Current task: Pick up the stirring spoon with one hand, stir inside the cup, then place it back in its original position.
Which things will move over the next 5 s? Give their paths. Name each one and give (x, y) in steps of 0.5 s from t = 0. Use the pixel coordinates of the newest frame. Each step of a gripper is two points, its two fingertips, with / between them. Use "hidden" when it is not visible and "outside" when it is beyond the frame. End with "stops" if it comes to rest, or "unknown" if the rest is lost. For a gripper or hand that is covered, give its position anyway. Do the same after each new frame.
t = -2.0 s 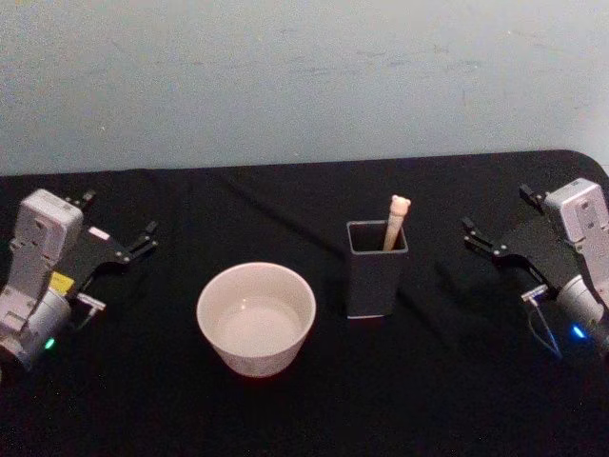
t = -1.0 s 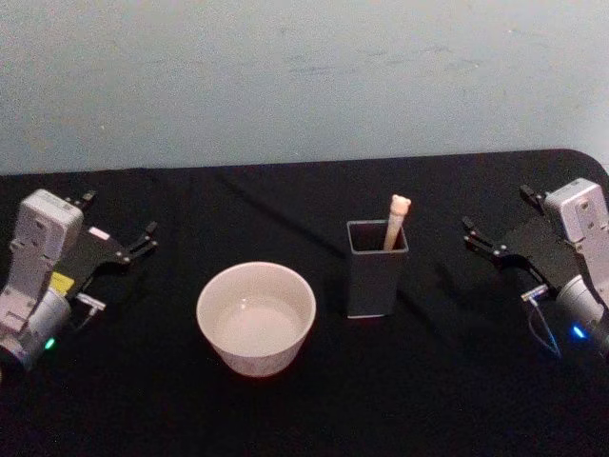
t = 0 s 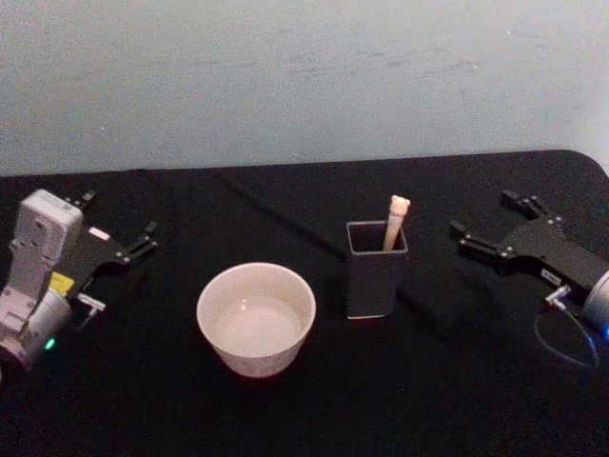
metal spoon with cream handle: (387, 251) (387, 251) (387, 251) (387, 251) (387, 251) (391, 250) (393, 249) (392, 249) (392, 238) (399, 202) (393, 148)
robot's right gripper: (461, 224)/(511, 194) (412, 236)/(456, 206) (387, 226)/(431, 199) (385, 221)/(429, 194) (386, 220)/(428, 194) (394, 214)/(418, 199) (403, 210)/(413, 204) (402, 210)/(412, 204) (401, 198)/(411, 193) (416, 156)/(426, 151) (417, 99)/(427, 95)

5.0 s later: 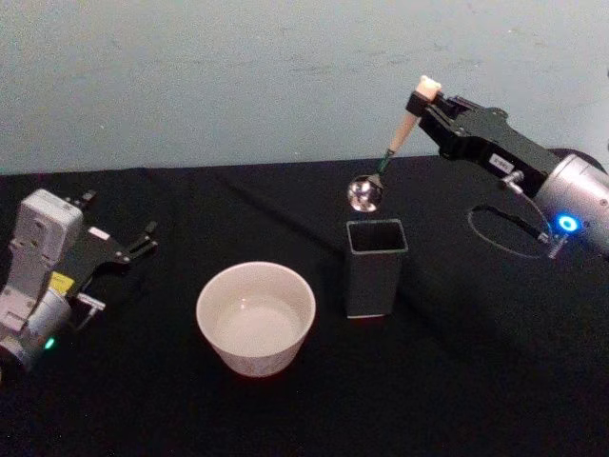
metal spoon with cream handle: (393, 148) (341, 174) (292, 236) (262, 291) (240, 299) (250, 282) (277, 275) (281, 287) (251, 301) (246, 288) (280, 261)
robot's right gripper: (417, 99)/(427, 95) (362, 125)/(371, 121) (304, 188)/(313, 180) (264, 247)/(273, 237) (236, 260)/(245, 249) (240, 232)/(249, 224) (280, 228)/(290, 220) (288, 254)/(297, 245) (249, 269)/(258, 259) (240, 244)/(249, 235) (273, 218)/(283, 210)

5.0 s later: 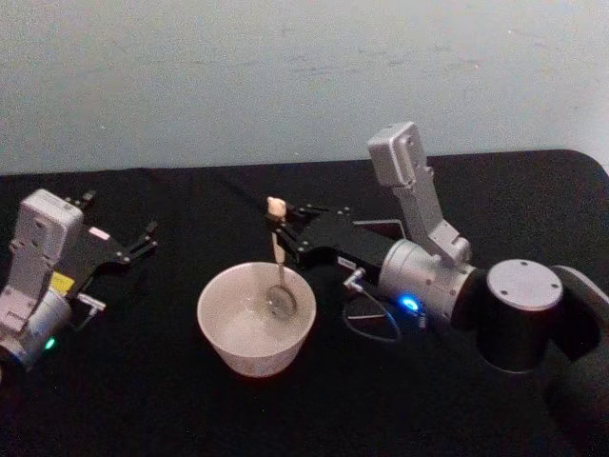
metal spoon with cream handle: (280, 261) (285, 288) (246, 303) (228, 277) (257, 258) (281, 278) (260, 300) (253, 275) (254, 266) (266, 282) (265, 273)
robot's right gripper: (273, 218)/(283, 210) (283, 246)/(292, 237) (244, 265)/(253, 255) (224, 235)/(234, 226) (250, 209)/(260, 202) (282, 235)/(291, 227) (254, 267)/(263, 257) (234, 236)/(244, 227) (258, 212)/(269, 204) (271, 237)/(281, 228) (266, 228)/(276, 220)

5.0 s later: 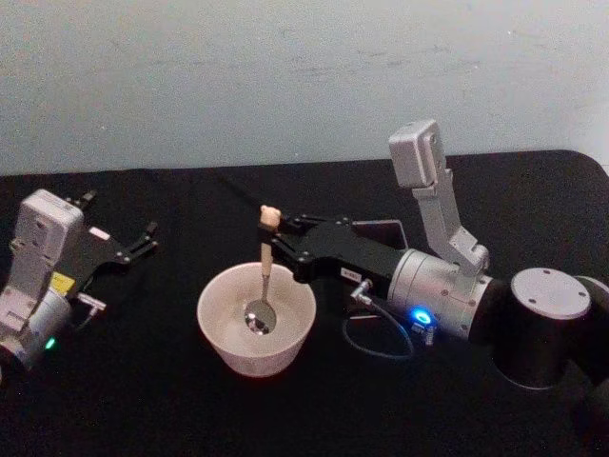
metal spoon with cream handle: (265, 273) (280, 248) (310, 205) (361, 173) (395, 167) (397, 193) (384, 221) (381, 239) (379, 246) (381, 248) (386, 250)
robot's right gripper: (266, 228)/(276, 220) (284, 203)/(295, 197) (323, 152)/(334, 149) (374, 116)/(384, 114) (426, 111)/(436, 109) (414, 144)/(423, 141) (395, 177)/(405, 173) (390, 197)/(400, 193) (390, 207)/(399, 203) (390, 208)/(400, 203) (385, 209)/(403, 201)

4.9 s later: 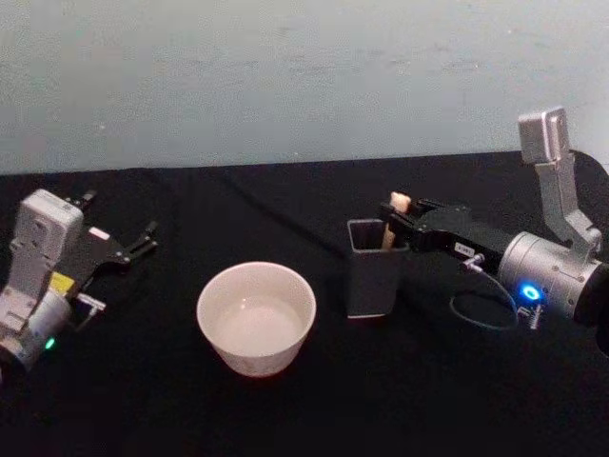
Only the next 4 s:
robot's right gripper: (388, 208)/(401, 202) (376, 212)/(410, 197) (385, 172)/(432, 156) (444, 158)/(503, 145) (440, 249)/(495, 229) (440, 246)/(495, 226) stops

